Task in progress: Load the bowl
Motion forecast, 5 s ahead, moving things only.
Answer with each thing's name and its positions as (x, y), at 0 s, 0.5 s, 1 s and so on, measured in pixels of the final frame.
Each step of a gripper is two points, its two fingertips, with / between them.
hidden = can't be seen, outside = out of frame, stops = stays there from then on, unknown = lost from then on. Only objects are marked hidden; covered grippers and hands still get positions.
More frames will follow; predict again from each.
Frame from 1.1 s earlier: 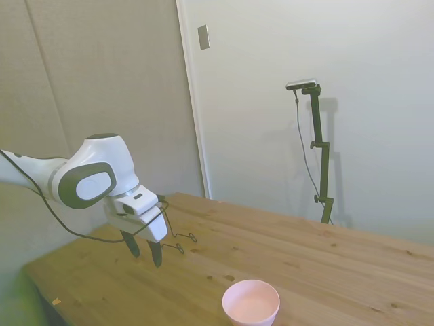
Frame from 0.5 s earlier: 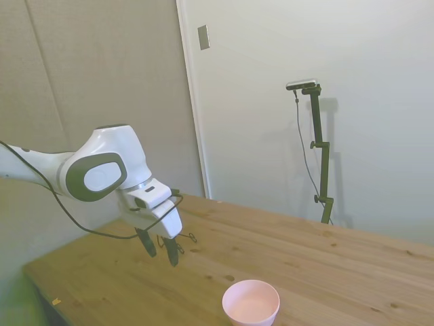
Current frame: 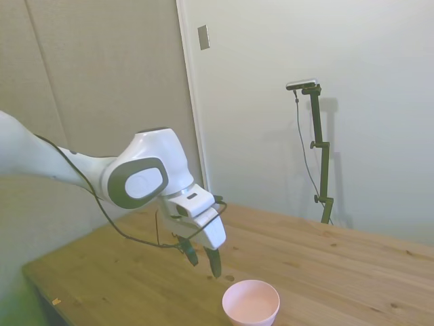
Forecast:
pink bowl: (251, 304) (251, 304) (251, 304) (251, 304) (245, 283) (236, 250) (226, 224) (212, 230) (195, 220) (186, 211) (181, 213)
gripper: (217, 274)/(196, 263) (248, 295)/(227, 282) (249, 301)/(229, 288) (242, 299)/(228, 288) (237, 295)/(231, 290) (227, 270)/(226, 270) (218, 219)/(218, 219) (206, 223)/(206, 223) (183, 211)/(183, 211) (178, 200)/(178, 200) (169, 200)/(169, 200)

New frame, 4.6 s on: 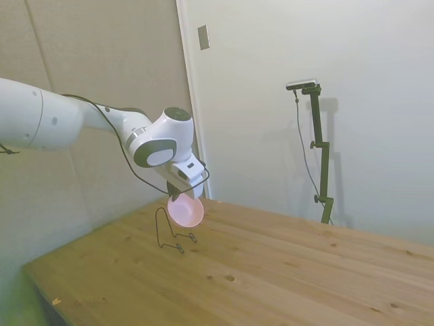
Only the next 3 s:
pink bowl: (185, 209) (180, 214) (175, 218) (172, 221) (171, 223) (173, 228) (173, 230)
gripper: (178, 200)/(178, 200) (169, 201)/(169, 201) (167, 205)/(167, 205) (163, 207)/(163, 207) (163, 211)/(163, 211) (165, 214)/(165, 214) (165, 216)/(165, 216)

